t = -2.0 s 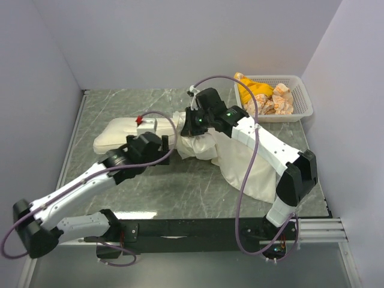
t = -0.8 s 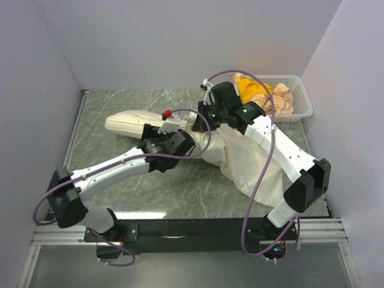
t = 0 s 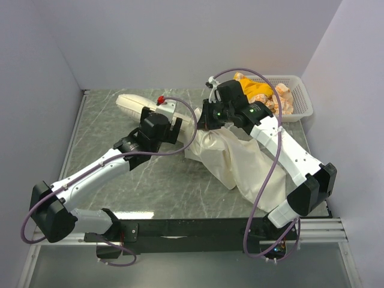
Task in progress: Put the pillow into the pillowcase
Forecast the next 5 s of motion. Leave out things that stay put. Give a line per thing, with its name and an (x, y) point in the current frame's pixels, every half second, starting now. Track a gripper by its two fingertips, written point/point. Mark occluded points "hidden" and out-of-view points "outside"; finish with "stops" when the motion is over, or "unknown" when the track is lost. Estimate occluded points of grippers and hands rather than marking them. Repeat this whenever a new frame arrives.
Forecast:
cream pillow with bear print: (170, 125) (175, 125) (165, 142) (171, 164) (175, 180) (175, 181) (168, 176) (167, 169) (169, 166) (177, 162) (179, 166)
cream pillowcase: (236, 161) (238, 162) (233, 157) (230, 171) (233, 179) (231, 180) (215, 173) (219, 175) (221, 171) (221, 166) (208, 173)
robot's left gripper: (153, 122)/(174, 129) (169, 124)/(169, 124) (166, 131)/(166, 131) (167, 142)/(167, 142) (166, 147)/(166, 147) (165, 147)/(165, 147) (159, 138)/(159, 138) (138, 129)/(153, 116) (106, 177)/(118, 159) (122, 164)/(124, 162) (127, 157)/(127, 157)
robot's right gripper: (196, 127)/(196, 127) (197, 128)/(197, 128) (200, 125)/(200, 125) (192, 123)/(210, 120) (200, 136)/(221, 135) (196, 156)/(198, 156) (162, 163)/(162, 163) (178, 147)/(194, 143) (176, 181)/(192, 173) (179, 186)/(190, 181) (151, 157)/(151, 157)

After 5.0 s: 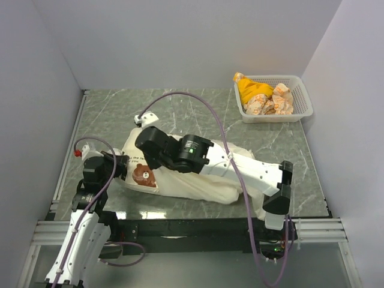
cream pillow with bear print: (179, 167) (182, 172) (186, 168) (186, 167) (185, 164) (180, 159) (182, 149) (184, 145) (186, 143) (188, 141) (191, 141)
cream pillowcase: (207, 174) (211, 181) (219, 173) (219, 168) (217, 167) (223, 162) (218, 155) (219, 152) (221, 153) (226, 152) (230, 153)
robot's left gripper: (127, 156)/(127, 156) (126, 153)/(126, 153) (135, 169)/(135, 168) (135, 169)/(135, 168) (135, 158)/(137, 156) (140, 146)/(156, 139) (105, 144)/(122, 129) (120, 136)/(131, 125) (134, 122)/(135, 122) (136, 120)/(136, 119) (137, 117)/(137, 117)
robot's right gripper: (149, 156)/(149, 156) (166, 149)/(166, 149) (174, 171)/(194, 161) (197, 195)/(205, 191) (193, 152)/(193, 152) (195, 143)/(195, 143) (197, 129)/(197, 129) (197, 124)/(197, 124) (182, 120)/(201, 117) (175, 130)/(199, 127) (180, 130)/(185, 129)

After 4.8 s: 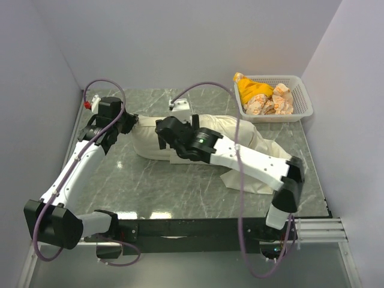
cream pillow with bear print: (190, 139) (192, 143) (194, 145) (193, 142) (190, 139) (218, 138) (195, 146) (220, 166) (233, 162) (233, 154) (213, 152)
cream pillowcase: (229, 150) (230, 158) (230, 161) (224, 153) (226, 145) (247, 135) (233, 139) (226, 137) (227, 137) (230, 131) (207, 137)
robot's left gripper: (137, 119)/(137, 118) (137, 116)/(137, 115) (144, 117)/(145, 116) (138, 107)/(153, 100) (108, 109)/(123, 99) (121, 116)/(133, 110) (163, 129)/(170, 130) (190, 150)/(194, 163) (205, 152)/(214, 162) (213, 149)/(214, 149) (195, 143)/(195, 143)
robot's right gripper: (166, 136)/(189, 133) (163, 127)/(163, 127) (156, 127)/(156, 127) (195, 84)/(195, 84) (193, 88)/(193, 88) (202, 82)/(202, 82) (205, 82)/(205, 82) (192, 83)/(192, 83) (188, 88)/(188, 88) (191, 88)/(191, 88) (197, 90)/(203, 90)

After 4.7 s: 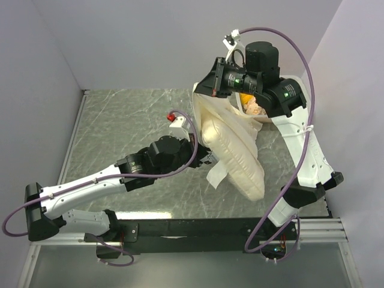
cream pillow with bear print: (233, 151) (202, 153) (172, 154) (155, 139) (168, 143) (170, 138) (169, 131) (174, 128) (181, 132) (179, 132) (184, 111)
cream pillowcase: (231, 129) (194, 141) (157, 154) (137, 153) (148, 153) (151, 142) (151, 128) (157, 124) (159, 128) (159, 127) (183, 102)
robot's left gripper: (211, 152)/(211, 152) (183, 125)/(183, 125) (157, 101)/(157, 101) (150, 99)/(150, 99) (158, 96)/(158, 96) (175, 86)/(175, 86) (181, 85)/(181, 85) (179, 83)/(179, 83) (177, 76)/(177, 76) (177, 75)/(177, 75) (138, 44)/(138, 44)
robot's right gripper: (194, 89)/(194, 89) (191, 93)/(208, 94) (218, 103)/(237, 107) (215, 147)/(229, 152) (211, 129)/(220, 138) (208, 136)/(215, 141) (197, 144)/(205, 150) (200, 142)/(206, 146) (204, 137)/(210, 142) (206, 131)/(206, 131) (228, 64)/(228, 64)

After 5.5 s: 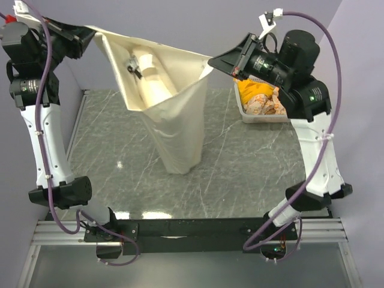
cream pillow with bear print: (167, 102) (174, 102) (189, 114) (196, 122) (199, 123) (201, 123) hidden hidden hidden hidden hidden
cream pillowcase: (165, 95) (179, 93) (187, 105) (194, 112) (198, 111) (199, 110) (198, 109) (204, 100) (180, 90) (148, 80) (176, 115)
robot's left gripper: (96, 28)/(96, 28) (140, 34)/(140, 34) (158, 49)/(158, 49) (187, 57)/(187, 57) (196, 58)/(196, 58) (198, 55)/(198, 55) (197, 53)/(197, 53) (171, 38)/(171, 38) outside outside (198, 47)/(198, 47)
robot's right gripper: (211, 60)/(211, 60) (233, 43)/(233, 43) (214, 79)/(214, 79) (195, 82)/(200, 82) (201, 85)/(215, 88) (213, 97)/(227, 96) (199, 118)/(216, 113) (238, 73)/(238, 73) (220, 51)/(220, 51) (204, 44)/(204, 44) (263, 89)/(263, 89)

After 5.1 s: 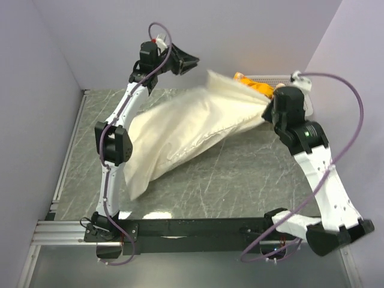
cream pillowcase: (187, 127) (197, 142) (207, 151) (198, 150) (181, 146) (175, 145) (175, 144) (176, 146) (177, 146) (178, 147) (175, 151)
robot's left gripper: (196, 64)/(198, 59) (138, 88)/(150, 72) (144, 139)/(159, 128) (134, 125)/(134, 125) (114, 119)/(128, 107) (159, 143)/(179, 138) (159, 143)/(159, 143) (139, 144)/(155, 133) (155, 146)/(161, 141) (131, 132)/(131, 132) (115, 138)/(120, 132)
robot's right gripper: (270, 107)/(270, 107) (253, 162)/(254, 162) (246, 142)/(263, 151) (244, 154)/(260, 162) (235, 163)/(249, 170) (222, 175)/(234, 179) (233, 175)/(233, 175) (237, 186)/(237, 186) (235, 187)/(235, 187) (234, 182)/(234, 182) (232, 183)/(243, 190)

